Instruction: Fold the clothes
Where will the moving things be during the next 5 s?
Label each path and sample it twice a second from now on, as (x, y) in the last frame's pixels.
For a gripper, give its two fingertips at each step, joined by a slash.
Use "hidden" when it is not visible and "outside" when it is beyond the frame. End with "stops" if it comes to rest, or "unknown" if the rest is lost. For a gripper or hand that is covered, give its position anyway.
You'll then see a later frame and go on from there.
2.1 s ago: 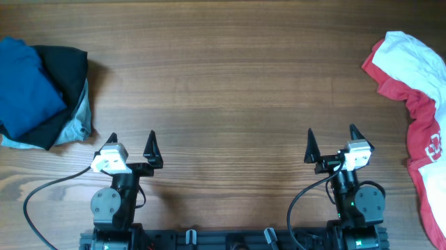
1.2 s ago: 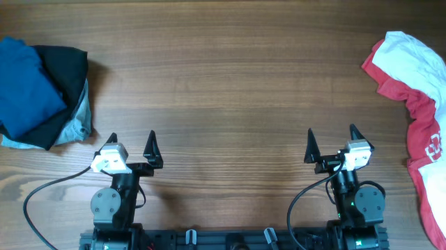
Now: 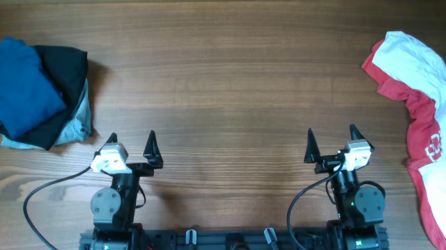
robot's left gripper: (116, 134)/(151, 132) (116, 134)/(151, 132) (116, 134)/(152, 132) (116, 134)/(152, 132) (118, 133)/(153, 132) (117, 131)/(153, 129) (125, 124)/(161, 122) (131, 123)/(166, 123) stops
robot's right gripper: (312, 130)/(350, 125) (311, 130)/(350, 125) (312, 130)/(350, 125) (312, 130)/(350, 125) (311, 130)/(349, 126) (314, 130)/(353, 126) (306, 118)/(343, 113) (382, 120)/(411, 146) (417, 154)/(436, 183) (424, 168)/(437, 191) (424, 167)/(436, 189)

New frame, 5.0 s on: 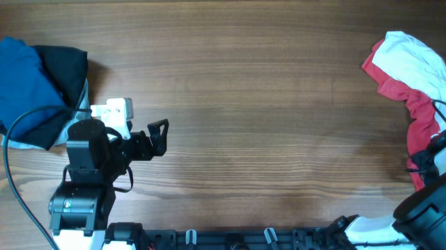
white T-shirt with black lettering: (429, 108) (429, 108) (429, 108) (428, 108) (424, 111) (420, 113) stops
red shirt: (417, 125) (417, 125) (417, 125) (415, 119) (411, 114) stops
robot's right gripper: (424, 167)/(436, 189) (425, 175)/(430, 183) (427, 180)/(427, 180) (445, 134)/(445, 134) (430, 136)/(431, 138) (402, 133)/(416, 148) (376, 140)/(390, 151) (382, 154)/(383, 154) (397, 132)/(397, 133) (324, 102)/(340, 103) (375, 119)/(399, 134)

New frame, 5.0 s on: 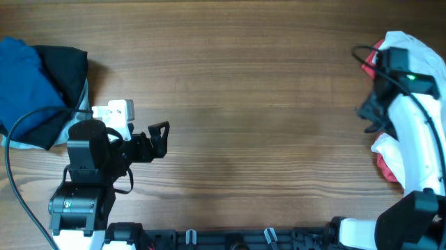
white T-shirt with black lettering: (420, 113) (420, 113) (420, 113) (420, 113) (420, 113) (420, 110) (420, 106) (377, 123) (363, 129) (356, 131) (353, 132)
red shirt: (409, 112) (409, 112) (409, 112) (409, 112) (409, 112) (407, 111) (404, 108) (354, 100) (342, 98) stops
robot's right gripper: (375, 119)/(399, 134) (421, 152)/(438, 177) (424, 159)/(424, 159) (429, 141)/(429, 141) (409, 119)/(434, 141) (415, 153)/(435, 174) (437, 130)/(437, 131) (355, 106)/(356, 106) (346, 108)/(347, 109) (344, 110)/(347, 110) (338, 110)/(353, 111)

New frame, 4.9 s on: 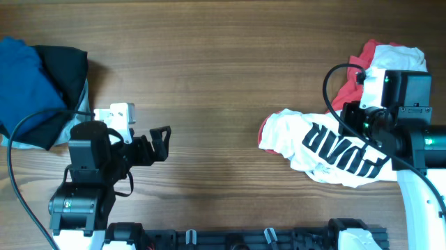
white T-shirt with black lettering: (353, 132) (353, 132) (353, 132) (354, 132) (338, 128) (245, 121) (233, 120) (240, 118) (251, 116) (263, 113) (263, 113)
red shirt: (341, 99) (341, 99) (341, 99) (342, 99) (336, 101) (312, 112) (306, 115) (323, 110) (352, 116) (382, 126) (376, 127)
robot's left gripper: (134, 130)/(169, 129) (224, 109)/(251, 121) (268, 121)/(285, 133) (284, 128)/(292, 136) (294, 112)/(294, 112) (106, 90)/(106, 90) (133, 104)/(133, 104) (144, 104)/(144, 104) stops
robot's right gripper: (345, 111)/(346, 111) (358, 115)/(389, 129) (378, 125)/(408, 144) (379, 126)/(407, 144) (379, 126)/(407, 144) (357, 116)/(388, 128) (299, 130)/(325, 135) (321, 131)/(322, 132) (432, 103)/(434, 105) (399, 92)/(412, 100) (354, 86)/(366, 91)

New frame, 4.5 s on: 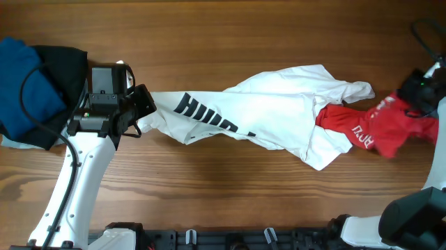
white T-shirt with black lettering: (263, 113) (263, 113) (263, 113) (262, 112) (260, 112) (259, 112) (259, 112) (246, 105) (197, 78) (194, 77) (191, 78)
red shirt: (382, 126) (376, 127) (370, 129) (392, 137) (404, 144) stops
robot's left gripper: (144, 100)/(144, 100) (144, 101)/(144, 101) (144, 102)/(144, 102) (143, 88)/(144, 88) (122, 29)/(123, 29) (148, 105)/(167, 97) (157, 111)/(174, 102) (162, 93)/(163, 93) (108, 78)/(139, 59) (182, 136)/(211, 132) (200, 135)/(200, 135)
robot's right gripper: (399, 92)/(412, 100) (354, 86)/(366, 91) (328, 112)/(338, 114) (384, 118)/(393, 124) (412, 100)/(423, 110) (386, 83)/(403, 93) stops

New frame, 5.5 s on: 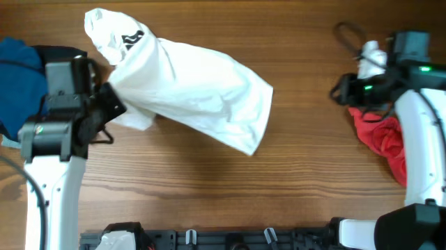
white T-shirt with black lettering: (178, 83) (176, 83) (178, 83) (188, 84) (209, 95) (221, 107) (222, 110) (222, 111) (222, 111) (220, 114) (216, 122)
robot's left gripper: (109, 101)/(109, 100) (103, 114)/(103, 114) (103, 114)/(103, 114) (106, 116)/(106, 116) (167, 134)/(167, 134) (204, 169)/(217, 169) (167, 180)/(190, 169) (173, 179)/(192, 168) (182, 161)/(187, 158) (169, 159)/(169, 159) (93, 118)/(93, 118)
robot's right gripper: (330, 95)/(347, 98) (243, 151)/(261, 141) (229, 167)/(246, 152) (294, 140)/(294, 140) (341, 116)/(341, 116) (355, 117)/(355, 117) (358, 118)/(358, 118) (358, 120)/(358, 120) (358, 120)/(358, 120) (353, 124)/(353, 124) (392, 105)/(392, 105)

